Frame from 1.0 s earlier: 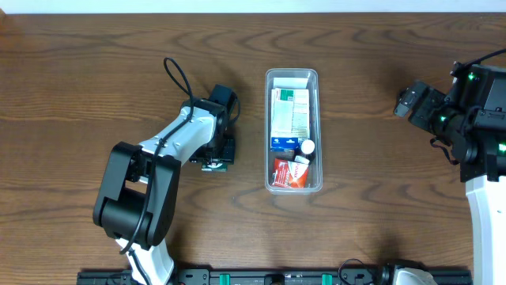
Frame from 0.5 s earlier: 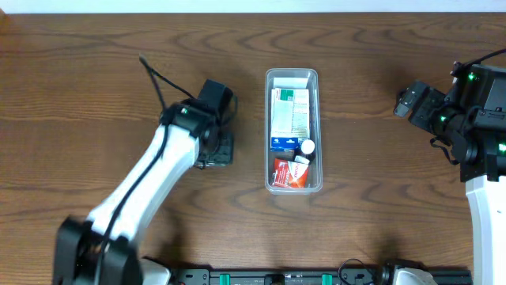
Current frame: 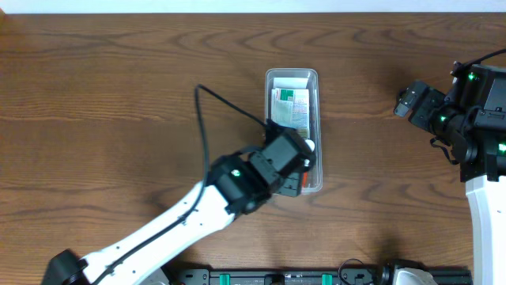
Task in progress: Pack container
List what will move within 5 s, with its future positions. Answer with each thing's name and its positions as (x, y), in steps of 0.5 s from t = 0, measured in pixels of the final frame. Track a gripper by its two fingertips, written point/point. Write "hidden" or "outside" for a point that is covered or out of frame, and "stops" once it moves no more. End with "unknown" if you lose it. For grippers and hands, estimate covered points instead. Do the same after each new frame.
robot's left gripper: (274, 165)/(299, 171) (278, 170)/(304, 175) (264, 138)/(308, 143) (115, 104)/(163, 91) (105, 112)/(154, 105) stops
robot's right gripper: (400, 93)/(438, 113) (400, 93)/(438, 113) (400, 93)/(438, 113) (400, 93)/(438, 113) (400, 93)/(438, 113) (400, 93)/(438, 113) (415, 102)/(459, 118) (388, 165)/(433, 169) (375, 176)/(416, 180) (372, 173)/(412, 175) (372, 173)/(412, 175)

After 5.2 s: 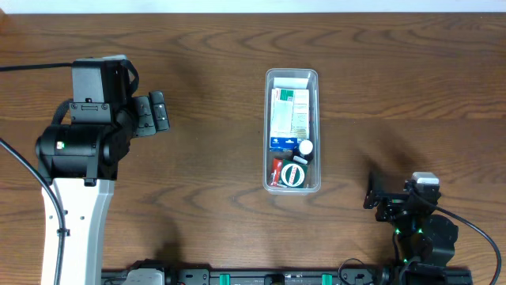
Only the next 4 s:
robot's left gripper: (106, 112)/(155, 106) (106, 112)/(155, 106) (89, 121)/(142, 112) (97, 145)/(145, 133) (112, 176)/(155, 165) (118, 186)/(159, 176) (119, 187)/(160, 177) (124, 189)/(164, 179) (124, 189)/(164, 179)

